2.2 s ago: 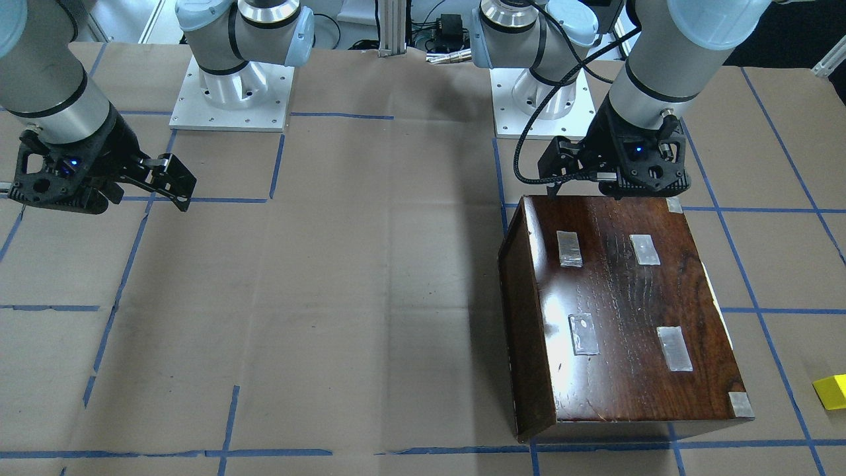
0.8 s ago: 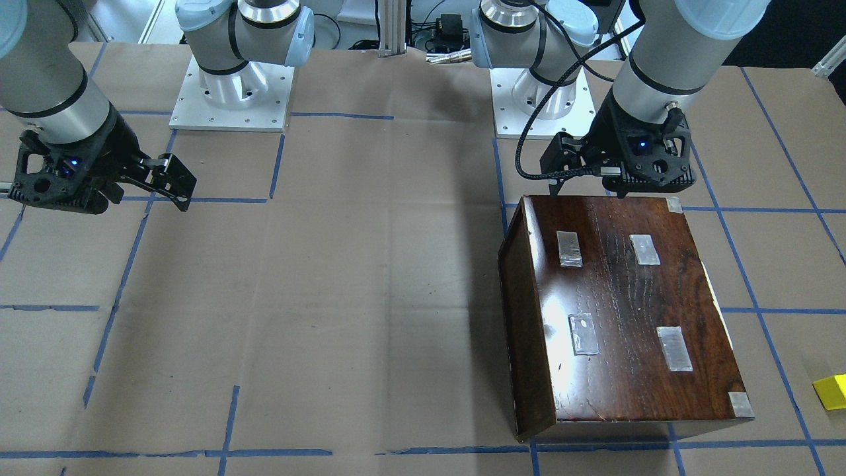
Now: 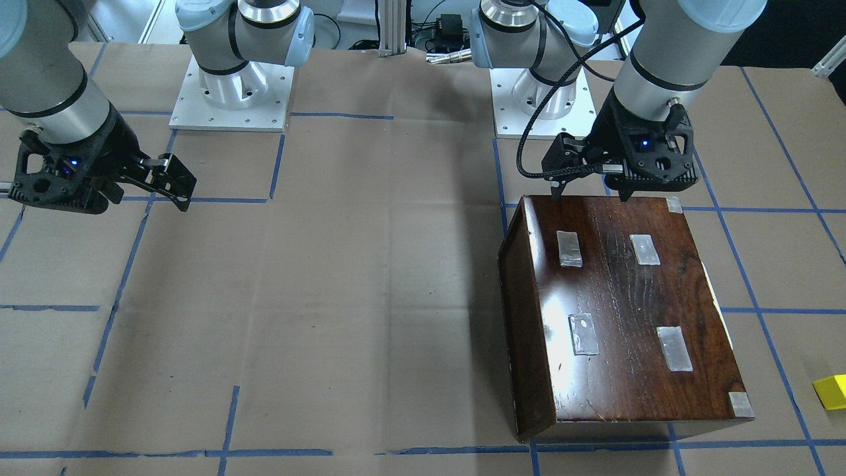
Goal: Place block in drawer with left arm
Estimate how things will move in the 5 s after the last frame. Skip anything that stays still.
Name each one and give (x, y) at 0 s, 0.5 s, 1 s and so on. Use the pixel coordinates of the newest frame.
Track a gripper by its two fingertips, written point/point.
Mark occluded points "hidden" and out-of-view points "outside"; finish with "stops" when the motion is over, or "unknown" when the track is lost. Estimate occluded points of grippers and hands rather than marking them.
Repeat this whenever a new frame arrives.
robot's left gripper: (625, 199)/(563, 196) (688, 210)/(628, 212) (772, 239)/(715, 238) (779, 271)/(730, 262) (765, 286)/(723, 278) (750, 298)/(712, 290) (747, 307)/(710, 300) (744, 314)/(708, 305) (740, 315)/(705, 307) (741, 313)/(705, 305) (746, 308)/(710, 301)

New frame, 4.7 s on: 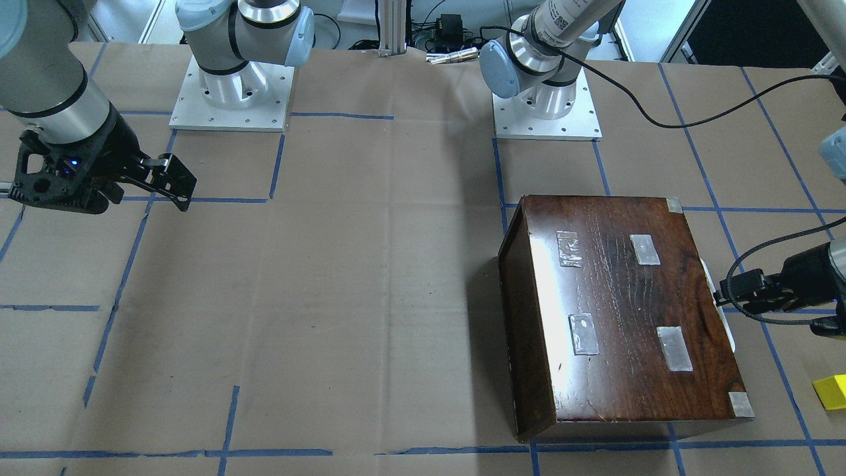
light wooden drawer with dark front: (656, 313) (665, 313) (675, 313) (684, 313) (696, 314) (712, 315) (726, 315) (729, 315) stops
robot's left gripper: (742, 311)/(706, 304) (751, 304)/(714, 298) (762, 298)/(724, 293) (773, 291)/(735, 287) (788, 288)/(750, 286) (801, 290)/(763, 288) (814, 289)/(775, 287) outside/(804, 292) outside/(843, 325) outside outside/(833, 393)

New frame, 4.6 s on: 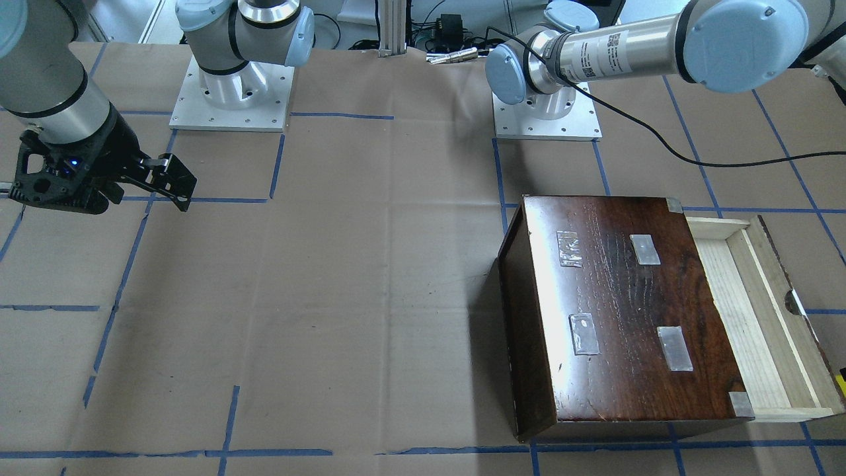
yellow block: (842, 385) (842, 385) (842, 385) hidden hidden (828, 277) (789, 289) (750, 301) (742, 304) stops
robot's left gripper: outside/(845, 374) outside/(831, 395) outside/(822, 400) outside/(827, 388) outside (843, 275)/(810, 274) (764, 282)/(735, 283) (749, 306)/(721, 306) (747, 314)/(719, 313) stops

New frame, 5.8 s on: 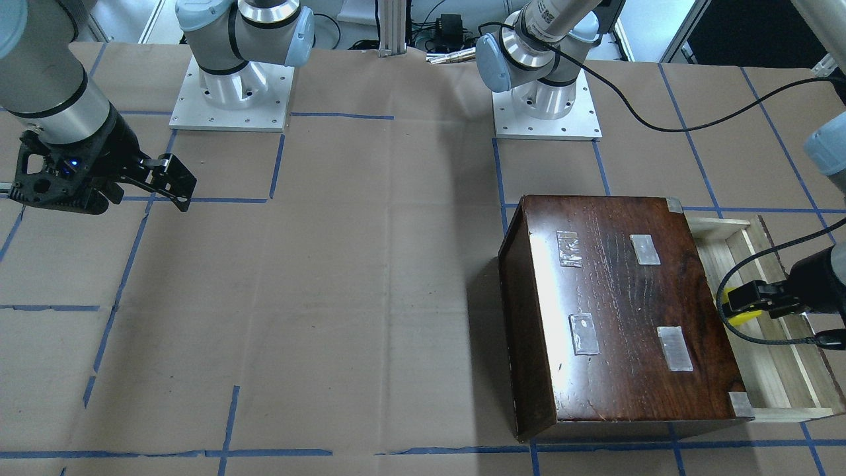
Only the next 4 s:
robot's left gripper: (765, 313)/(725, 312) (793, 286)/(738, 285) (722, 247)/(662, 246) (617, 222)/(555, 220) (596, 216)/(534, 213) stops

